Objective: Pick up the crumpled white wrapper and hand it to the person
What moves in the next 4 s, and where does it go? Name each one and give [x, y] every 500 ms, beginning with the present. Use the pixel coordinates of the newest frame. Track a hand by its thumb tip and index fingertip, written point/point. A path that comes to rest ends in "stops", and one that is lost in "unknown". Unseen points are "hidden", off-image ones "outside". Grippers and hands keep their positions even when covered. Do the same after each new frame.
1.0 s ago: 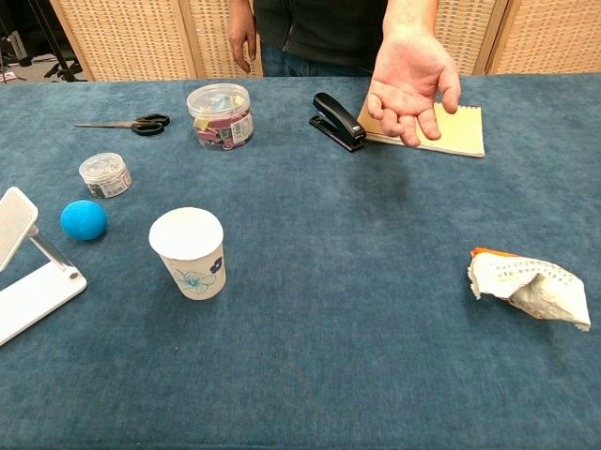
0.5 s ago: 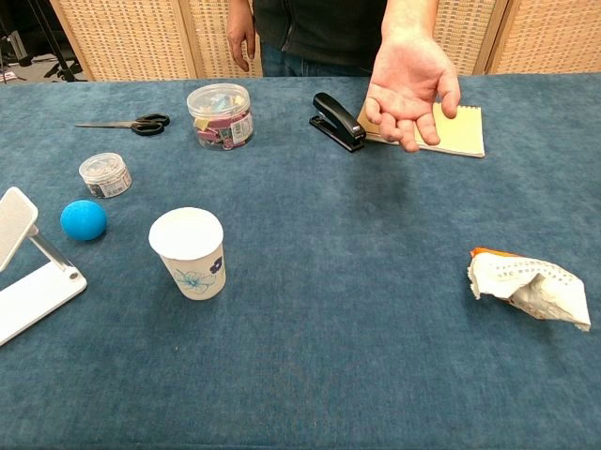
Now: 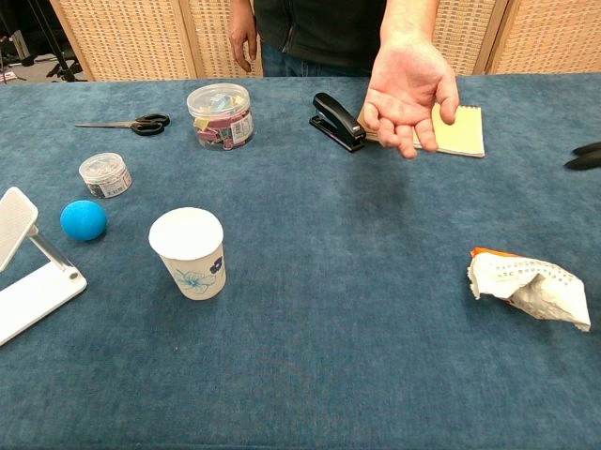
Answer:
crumpled white and orange wrapper: [528, 286] [523, 287] [523, 268] [502, 160] [442, 45] [401, 57] [388, 71] [391, 78] [392, 79]
black and white robot hand: [599, 272]/[564, 166] [548, 330]/[481, 232] [531, 296]/[497, 237] [517, 189]/[481, 126] [459, 77]/[430, 15] [417, 83]/[406, 28] [452, 73]/[449, 13] outside outside
human hand on the right: [448, 122]/[431, 150] [445, 118]/[428, 145] [445, 119]/[428, 146] [451, 119]/[434, 145] [454, 118]/[437, 143] [448, 115]/[430, 136] [442, 110]/[423, 124] stops

